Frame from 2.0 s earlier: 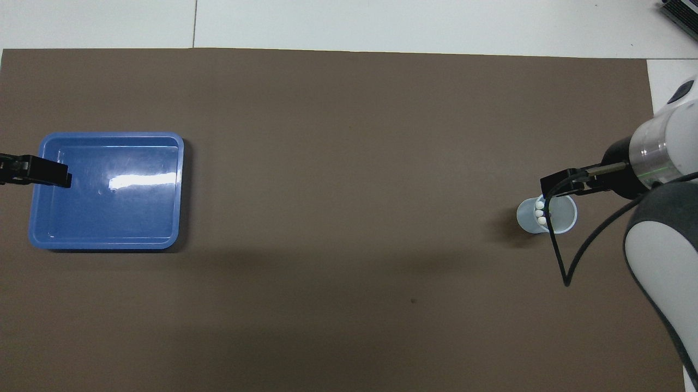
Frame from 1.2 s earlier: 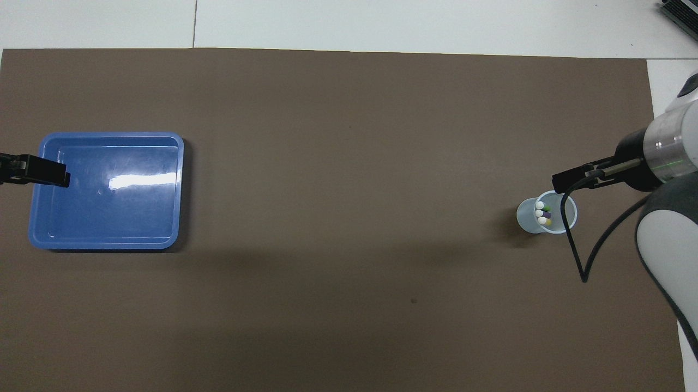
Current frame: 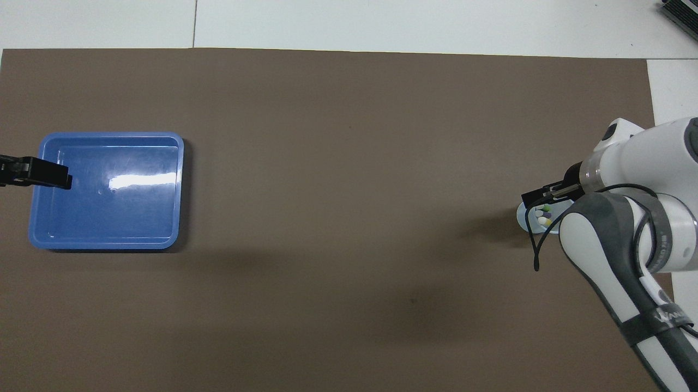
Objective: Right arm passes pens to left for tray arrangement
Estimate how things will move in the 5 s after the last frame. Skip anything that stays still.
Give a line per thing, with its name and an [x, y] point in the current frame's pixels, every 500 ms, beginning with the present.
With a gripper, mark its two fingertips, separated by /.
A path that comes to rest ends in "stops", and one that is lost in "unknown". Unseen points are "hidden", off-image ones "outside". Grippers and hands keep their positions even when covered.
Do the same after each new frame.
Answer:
green pen: [540, 208] [540, 208] hidden [543, 214] [553, 216] [570, 212] [555, 201] [457, 175] [374, 163] [333, 160] [328, 162]
yellow pen: [541, 220] [541, 220] [541, 220] [542, 220] [552, 222] [561, 220] [558, 223] [544, 218] hidden hidden hidden
purple pen: [542, 213] [542, 213] hidden hidden [548, 210] [556, 210] [551, 215] [544, 211] hidden hidden hidden
robot's left gripper: [63, 182]/[2, 179] [84, 183]/[26, 186] [159, 180]/[114, 199] [215, 184]/[178, 209] [232, 182]/[201, 214] [256, 184]/[228, 218] [250, 181]/[223, 216] [248, 177]/[226, 216] [254, 171]/[244, 218] [285, 164]/[286, 216] [313, 164]/[320, 215]
robot's right gripper: [565, 191]/[524, 202] [559, 204]/[523, 211] [550, 208]/[525, 212] [545, 206]/[534, 208] [561, 205]/[553, 208] [585, 195]/[576, 199] [565, 183]/[556, 186] [493, 169]/[484, 168] [405, 159]/[397, 154] [358, 162]/[351, 156] [351, 165]/[345, 158]

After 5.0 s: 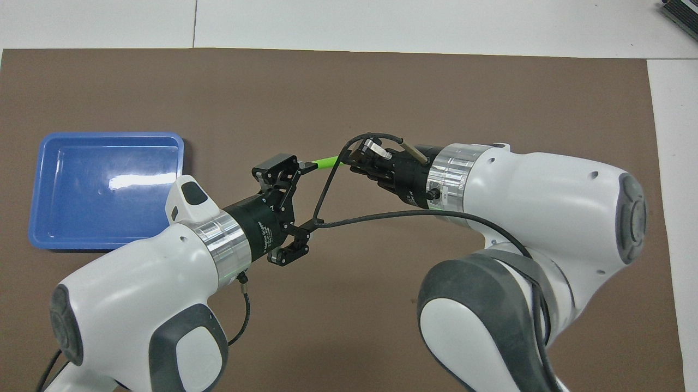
green pen: [328, 162] [327, 163] [327, 163] [327, 163] [327, 163] [331, 165] [326, 175] [283, 191] [213, 209] [151, 216] [133, 212]
robot's left gripper: [313, 163]/[320, 214] [313, 147]/[324, 193] [313, 145]/[324, 185] [324, 148]/[331, 175] [324, 153]/[327, 163] [326, 154]/[329, 164] [328, 163]/[329, 172] [289, 180]/[286, 189] [226, 203]/[219, 207] [150, 212]/[142, 212] [140, 207]/[132, 207]
robot's right gripper: [351, 165]/[345, 158] [350, 165]/[344, 159] [350, 165]/[344, 159] [350, 165]/[344, 159] [350, 167]/[344, 161] [352, 169]/[343, 160] [373, 178]/[340, 145] [457, 189]/[413, 184] [548, 180]/[501, 195] [574, 195]/[529, 208] [566, 201]/[525, 211]

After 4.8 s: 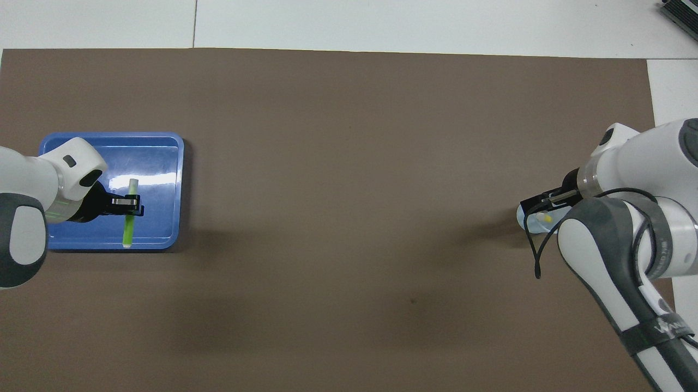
green pen: [130, 213] [138, 209] [144, 208] [148, 207] stops
yellow pen: [542, 218] [542, 218] [542, 218] [544, 217] [548, 216] [555, 213] [554, 205] [538, 196] [448, 175] [355, 154] [310, 145]
purple pen: hidden hidden hidden [543, 208] [547, 205] [554, 210] [557, 212] [557, 212] hidden hidden hidden
robot's left gripper: [139, 209]/[130, 209] [145, 205]/[137, 206] [150, 204]/[143, 204] [152, 203]/[145, 203] [158, 204]/[126, 204] [156, 201]/[122, 201] [142, 185]/[106, 191] [163, 154]/[135, 182] [179, 129]/[168, 171] [222, 110]/[225, 159] [254, 113]/[266, 163]
robot's right gripper: [567, 198]/[525, 210] [562, 208]/[527, 215] [555, 209]/[529, 215] [548, 209]/[536, 212] [552, 209]/[543, 211] [565, 202]/[556, 205] [572, 195]/[562, 197] [534, 186]/[524, 189] [459, 160]/[449, 159] [372, 155]/[364, 150] [336, 150]/[329, 143]

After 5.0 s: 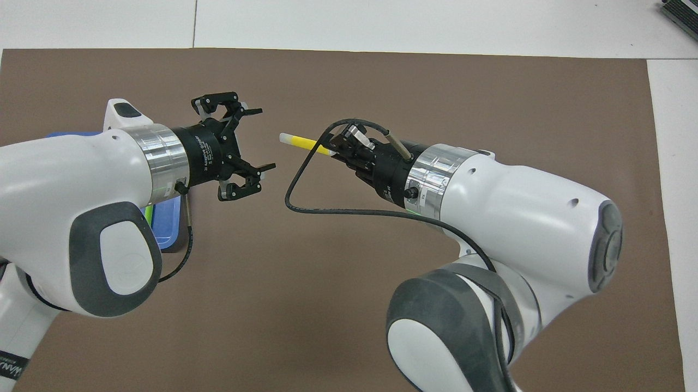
yellow pen: [308, 145] [305, 145] [305, 146] [308, 145] [309, 145] [305, 145] [290, 133] [237, 152] [201, 166] [133, 195] [91, 211]
robot's left gripper: [255, 112]/[268, 162] [277, 110]/[293, 160] [290, 114]/[305, 158] [303, 134]/[307, 148] [305, 136]/[308, 148] [302, 136]/[306, 146] [275, 127]/[277, 137] [223, 143]/[222, 153] [166, 172]/[161, 180] [110, 203]/[102, 206] [93, 204]/[85, 206]
robot's right gripper: [334, 150]/[328, 142] [329, 151]/[323, 143] [329, 152]/[323, 144] [331, 150]/[325, 142] [334, 149]/[328, 141] [337, 156]/[322, 137] [378, 176]/[343, 145] [490, 186]/[445, 185] [569, 198]/[525, 210] [580, 205]/[541, 221] [588, 204]/[556, 222]

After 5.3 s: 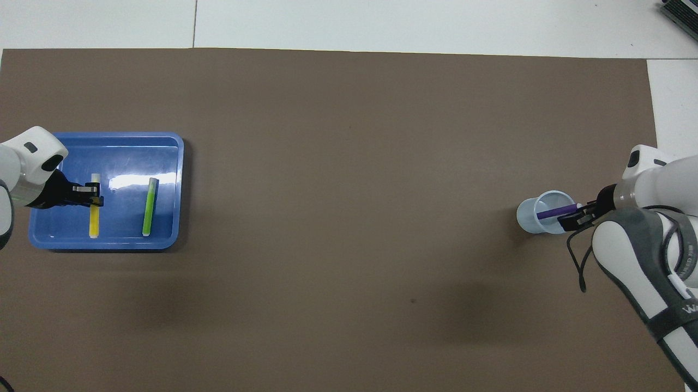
yellow pen: [95, 206] [103, 203] [112, 201] [113, 200] [113, 200] [113, 200] [113, 200] [113, 200] [113, 200] [113, 200] hidden
purple pen: [557, 212] [557, 212] [557, 212] [557, 212] [557, 212] [559, 212] [555, 206] [541, 198] [469, 187] [401, 176] [348, 170]
robot's left gripper: [98, 200]/[90, 200] [106, 196]/[99, 196] [113, 194]/[105, 195] [122, 193]/[92, 196] [109, 186]/[77, 189] [99, 170]/[66, 181] [116, 139]/[95, 170] [134, 121]/[130, 165] [179, 100]/[188, 148] [226, 107]/[238, 154] [272, 115]/[288, 161]
robot's right gripper: [587, 209]/[559, 223] [581, 212]/[561, 221] [583, 207]/[563, 214] [578, 208]/[559, 213] [574, 208]/[563, 211] [574, 211]/[564, 214] [570, 204]/[562, 206] [553, 184]/[545, 188] [474, 176]/[465, 177] [401, 159]/[392, 156] [343, 159]/[335, 155]

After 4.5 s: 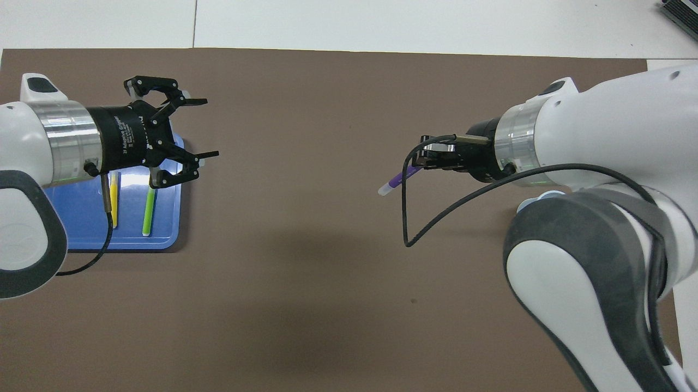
purple pen: [401, 176] [343, 170] [305, 166] [306, 167] [306, 166] [307, 165] [309, 162] [310, 160] [308, 156] [289, 160] [209, 192]
robot's left gripper: [231, 107]/[244, 155] [275, 116]/[290, 162] [287, 130]/[303, 173] [289, 133]/[307, 175] [287, 132]/[307, 172] [291, 134]/[310, 174] [306, 152]/[310, 162] [306, 152]/[311, 162] [302, 150]/[306, 159] [276, 153]/[278, 163] [204, 181]/[200, 189]
robot's right gripper: [396, 158]/[387, 155] [339, 160]/[331, 155] [329, 162]/[321, 156] [330, 163]/[322, 157] [330, 163]/[323, 157] [331, 162]/[324, 157] [333, 159]/[325, 154] [334, 158]/[327, 152] [345, 164]/[320, 145] [395, 172]/[355, 151] [477, 186]/[428, 180]

